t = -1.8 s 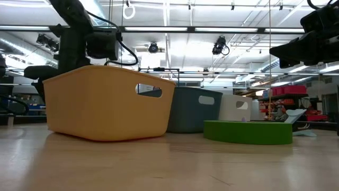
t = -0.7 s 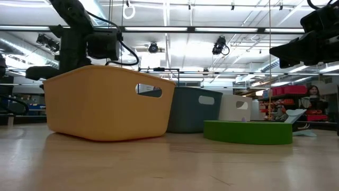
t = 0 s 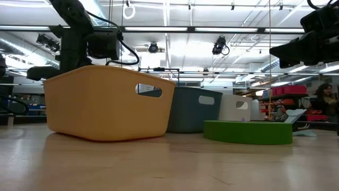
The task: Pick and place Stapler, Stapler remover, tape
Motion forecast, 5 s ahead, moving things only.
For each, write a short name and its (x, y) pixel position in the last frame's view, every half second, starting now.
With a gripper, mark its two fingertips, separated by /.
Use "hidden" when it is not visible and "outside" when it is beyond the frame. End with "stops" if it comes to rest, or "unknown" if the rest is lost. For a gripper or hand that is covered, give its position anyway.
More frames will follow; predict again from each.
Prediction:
black staple remover: hidden hidden hidden hidden hidden hidden (146, 64) (154, 65) (162, 65) (167, 74) hidden
robot's left gripper: (75, 119)/(65, 119) (75, 116)/(67, 116) (93, 100)/(87, 99) (116, 81)/(112, 79) (135, 68)/(133, 66) (144, 62)/(142, 60) (151, 60)/(150, 57) (165, 60)/(163, 57) (166, 60)/(164, 57) (171, 71)/(170, 68) (171, 86)/(170, 82)

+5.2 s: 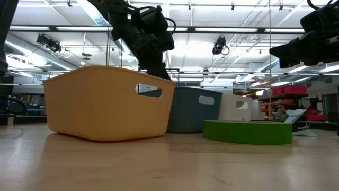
robot's left gripper: (171, 86)/(169, 83) (171, 88)/(169, 80) (167, 89)/(165, 80) (167, 79)/(166, 71) (162, 69)/(161, 62) (158, 70)/(158, 66) (157, 70)/(157, 67) (156, 58)/(155, 56) (154, 51)/(154, 50) (154, 51)/(154, 51) (150, 46)/(150, 46)

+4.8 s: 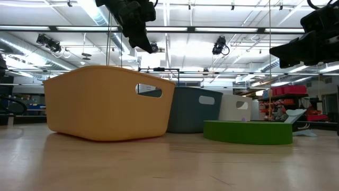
robot's left gripper: (151, 52)/(151, 52) (149, 36)/(149, 36) (129, 26)/(129, 26) (95, 5)/(95, 5) outside outside outside outside outside outside (0, 122)/outside

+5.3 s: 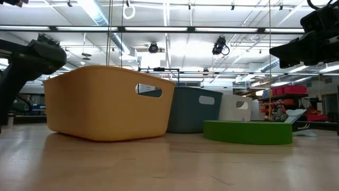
pink stapler: hidden hidden hidden hidden (73, 35) (131, 25) (159, 28) (169, 34) (175, 33) (184, 24) (185, 23)
orange plastic basket: (109, 103) (109, 103) (109, 103) (109, 103) (116, 103) (127, 104) stops
robot's left gripper: outside outside outside (20, 83)/outside (108, 40)/(64, 21) (159, 18)/(143, 3) (177, 23)/(175, 15) (176, 35)/(178, 29) (181, 31)/(185, 25) (189, 21)/(194, 13) (190, 21)/(194, 12)
robot's right gripper: (270, 52)/(270, 52) (270, 52)/(270, 52) (270, 52)/(270, 52) (270, 52)/(270, 52) (270, 52)/(270, 52) (270, 52)/(270, 52) (270, 52)/(270, 52) (270, 52)/(270, 52) (270, 52)/(269, 53) (269, 51)/(269, 52) (264, 47)/(264, 47)

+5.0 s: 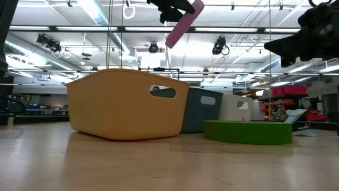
pink stapler: (185, 23) (185, 23) (188, 20) (190, 15) (191, 12) (191, 9) (192, 6) stops
robot's left gripper: (190, 21)/(194, 12) (190, 21)/(194, 12) (192, 17)/(196, 8) (195, 12)/(199, 2) (198, 8)/outside (199, 6)/outside outside stops
robot's right gripper: (264, 47)/(264, 47) (260, 42)/(260, 43) (264, 18)/(264, 19) (250, 10)/(251, 12) outside/(246, 11) outside outside outside outside outside outside

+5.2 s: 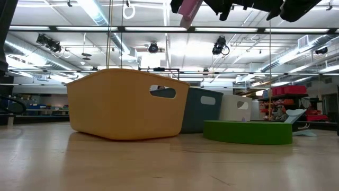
pink stapler: (192, 4) (191, 5) (191, 5) (191, 5) (191, 4) (192, 8) (200, 38) (206, 62) (209, 59) (211, 73) (211, 96)
robot's left gripper: outside outside outside (201, 0)/outside (200, 3)/outside (185, 3)/outside (180, 3)/outside (180, 3)/outside (180, 3)/outside (178, 7)/outside (178, 7)/outside
robot's right gripper: outside outside outside outside outside outside (193, 20)/(196, 31) (197, 45)/(201, 54) (199, 36)/(204, 44) (195, 58)/(201, 65) (195, 88)/(203, 93)

